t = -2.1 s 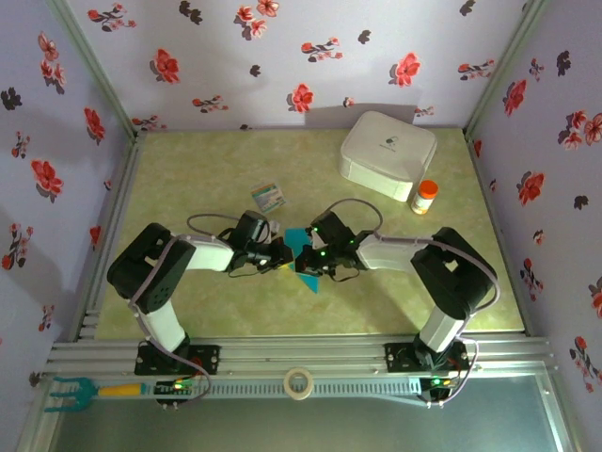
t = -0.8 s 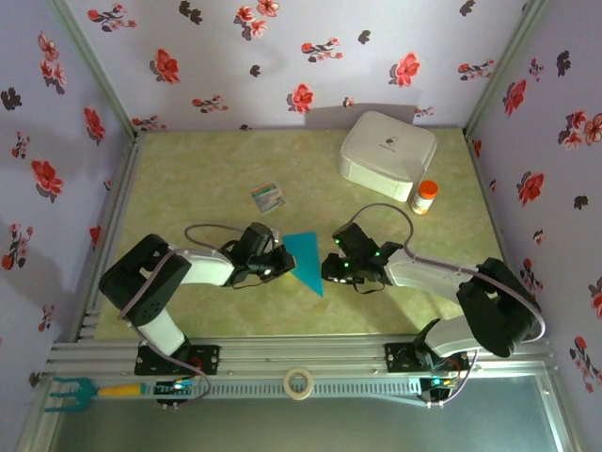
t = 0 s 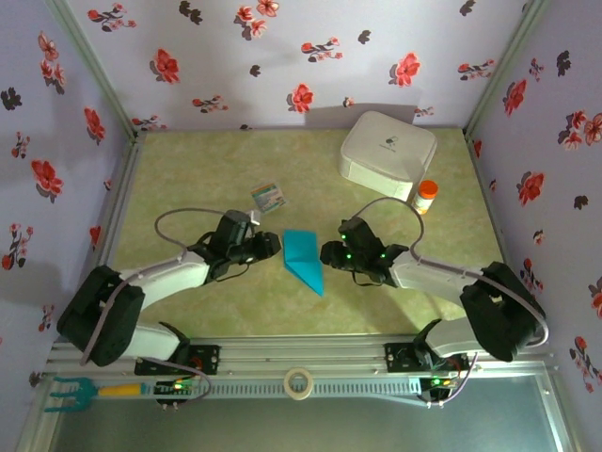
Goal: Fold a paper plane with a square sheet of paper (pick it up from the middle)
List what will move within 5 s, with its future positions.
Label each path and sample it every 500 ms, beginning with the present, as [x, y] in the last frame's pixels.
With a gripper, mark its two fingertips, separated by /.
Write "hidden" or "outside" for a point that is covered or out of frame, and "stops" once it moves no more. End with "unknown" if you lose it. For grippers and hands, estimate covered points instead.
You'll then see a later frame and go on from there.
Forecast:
robot's left gripper: [273, 246]/[280, 243] [271, 247]/[282, 243] [287, 252]/[294, 248] [296, 248]/[297, 247] [294, 248]/[294, 248] [296, 244]/[298, 242] stops
robot's right gripper: [325, 253]/[336, 255] [314, 256]/[325, 258] [315, 254]/[326, 257] [316, 251]/[327, 254] [329, 245]/[340, 247] [332, 246]/[344, 247] [327, 249]/[340, 248] [327, 252]/[340, 249] [321, 264]/[333, 257] [314, 278]/[325, 267] [312, 279]/[321, 268]

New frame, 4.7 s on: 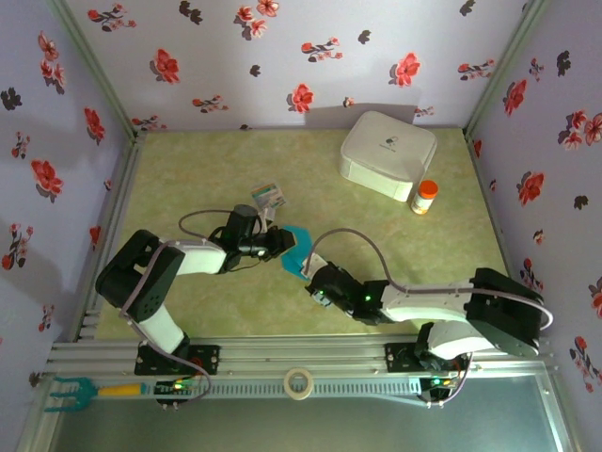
robot's left gripper: [295, 244]/[297, 242] [295, 244]/[297, 242] [295, 245]/[296, 244] [295, 245]/[295, 245] [292, 246]/[297, 243] [279, 238]/[288, 234] [279, 241]/[287, 237] [283, 244]/[288, 242] [288, 246]/[290, 245] [288, 252]/[288, 252] [287, 255]/[287, 255]
robot's right gripper: [312, 280]/[322, 269] [312, 276]/[321, 266] [312, 273]/[318, 267] [313, 271]/[317, 267] [315, 268]/[316, 267] [314, 268]/[315, 268] [310, 269]/[311, 268] stops

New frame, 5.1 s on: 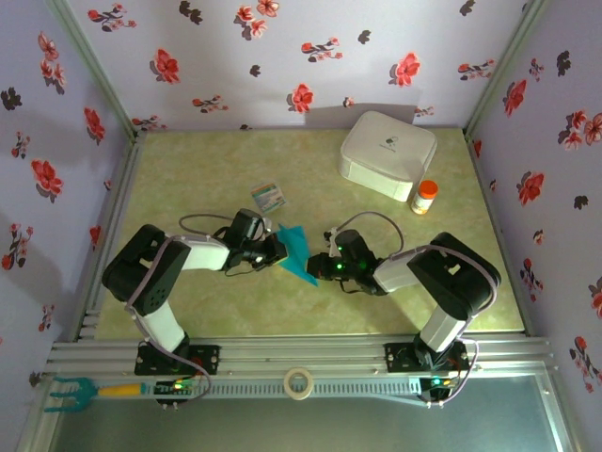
robot's left gripper: [287, 255]/[287, 255] [286, 254]/[287, 254] [299, 240]/[299, 240] [301, 246]/[301, 246] stops
robot's right gripper: [307, 266]/[307, 266] [306, 266]/[306, 266] [306, 266]/[306, 266] [306, 266]/[307, 266] [306, 266]/[306, 266] [306, 266]/[306, 267] [306, 266]/[306, 267] [304, 265]/[306, 267] [307, 269]/[311, 270] [309, 271]/[312, 272] [313, 277]/[315, 278]

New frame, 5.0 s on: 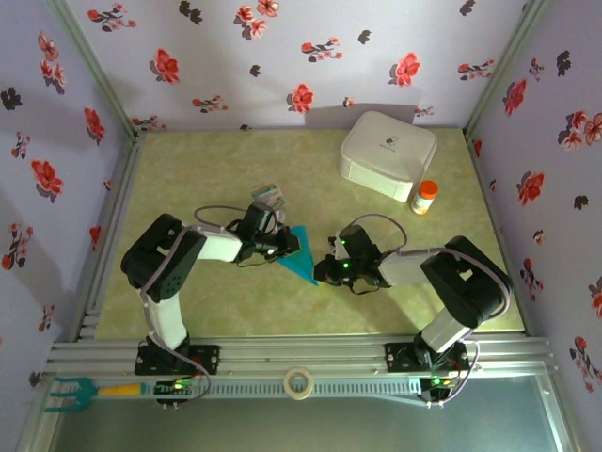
robot's right gripper: [313, 277]/[315, 278] [314, 279]/[317, 280] [317, 282]/[320, 283] [317, 282]/[320, 283] [312, 264]/[312, 264] [300, 265]/[301, 265] [304, 271]/[304, 271] [312, 279]/[312, 279] [307, 269]/[307, 269] [308, 281]/[308, 281] [315, 288]/[316, 288]

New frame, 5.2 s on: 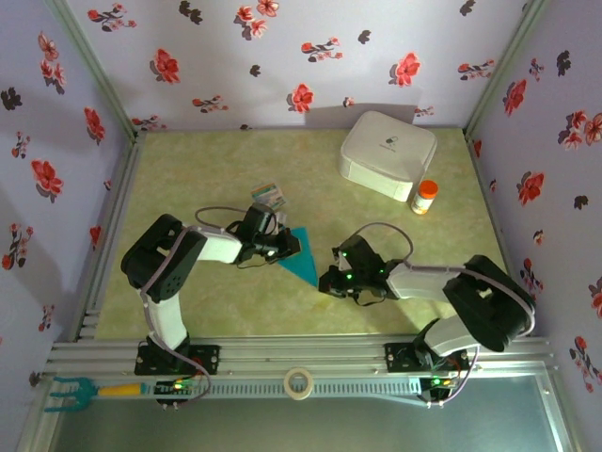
robot's left gripper: [301, 249]/[301, 249] [301, 250]/[301, 250] [301, 250]/[301, 250] [303, 249]/[303, 249] [304, 253]/[304, 253] [302, 251]/[303, 251] [300, 244]/[300, 244] [298, 241]/[298, 241] [304, 243]/[304, 242] [301, 246]/[301, 246] [290, 236]/[290, 236]
robot's right gripper: [319, 288]/[319, 289] [303, 260]/[304, 261] [305, 265]/[305, 265] [305, 265]/[306, 265] [307, 265]/[308, 265] [310, 267]/[310, 267] stops

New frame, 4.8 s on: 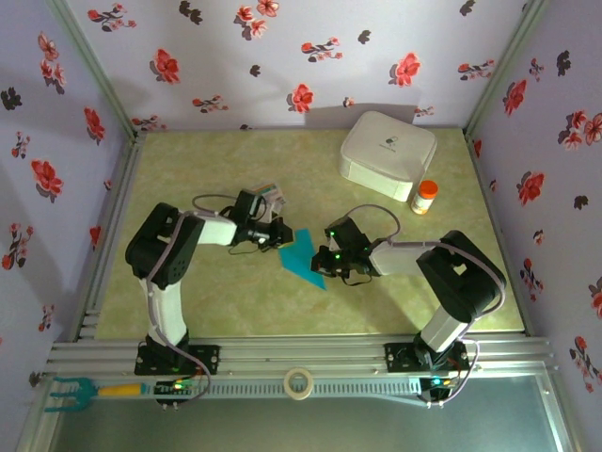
robot's left gripper: [294, 240]/[295, 240] [285, 232]/[286, 232] [287, 221]/[287, 221] [303, 250]/[304, 250] stops
robot's right gripper: [314, 268]/[314, 268] [314, 268]/[314, 268] [314, 269]/[315, 269] [315, 269]/[315, 269] [307, 265]/[307, 265] [313, 277]/[315, 277] [326, 291]/[327, 291] [328, 280]/[331, 280] [328, 274]/[337, 279] [325, 275]/[335, 282] [322, 277]/[332, 284]

